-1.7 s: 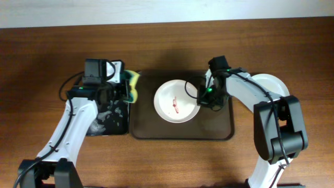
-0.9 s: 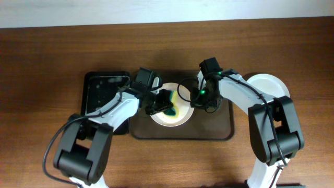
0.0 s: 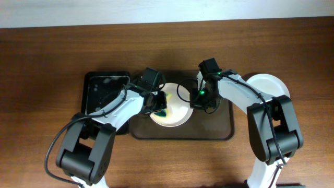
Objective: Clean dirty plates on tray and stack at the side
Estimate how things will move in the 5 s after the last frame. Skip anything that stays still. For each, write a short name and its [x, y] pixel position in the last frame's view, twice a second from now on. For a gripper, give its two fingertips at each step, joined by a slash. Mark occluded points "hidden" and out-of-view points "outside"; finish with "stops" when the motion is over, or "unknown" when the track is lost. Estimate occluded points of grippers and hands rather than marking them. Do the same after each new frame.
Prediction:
white plate: [171, 105] [170, 105] [171, 106] [171, 106] [170, 107] [170, 107] [170, 107] [170, 107] [174, 106] [196, 90] [197, 82]
green and yellow sponge: [163, 104] [161, 100] [172, 108] [165, 106] [151, 91] [123, 96] [116, 104] [112, 111] stops
robot's left gripper: [161, 107]/[161, 107] [159, 99]/[159, 99] [176, 112]/[176, 112] [161, 106]/[161, 106] [149, 89]/[149, 89] [121, 94]/[121, 94] [110, 110]/[115, 109] [100, 104]/[121, 101] [100, 107]/[125, 103] stops
robot's right gripper: [191, 107]/[191, 107] [191, 107]/[191, 108] [191, 108]/[192, 108] [191, 108]/[191, 108] [191, 108]/[191, 108] [191, 109]/[191, 109] [191, 108]/[192, 109] [191, 108]/[194, 108] [196, 108]/[196, 108] [223, 89]/[223, 89] [218, 82]/[218, 82]

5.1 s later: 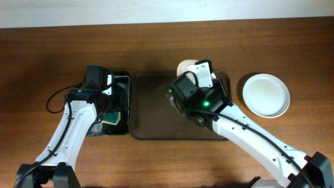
white plate: [196, 81] [201, 77] [222, 74] [259, 88] [266, 94] stops
robot's left gripper: [100, 107]/[125, 103] [100, 107]/[125, 103] [100, 107]/[125, 103] [100, 107]/[125, 103] [100, 107]/[125, 103] [100, 110]/[125, 105] [92, 111]/[119, 106] [86, 124]/[115, 120] stops
robot's right gripper: [218, 81]/[218, 81] [219, 77]/[219, 77] [242, 77]/[242, 77] [284, 102]/[284, 102] [262, 97]/[273, 108] [212, 110]/[235, 112] [205, 111]/[231, 106] [218, 126]/[245, 120] [222, 122]/[250, 118] [241, 113]/[273, 108] [236, 109]/[266, 105]

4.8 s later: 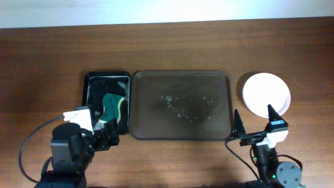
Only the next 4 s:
robot's left gripper: [87, 124]/[115, 120] [87, 124]/[115, 120] [87, 124]/[115, 120] [87, 124]/[115, 120] [82, 125]/[111, 121] [82, 116]/[110, 114] [86, 120]/[114, 119] stops
robot's right gripper: [237, 110]/[268, 105] [229, 116]/[257, 111] stops

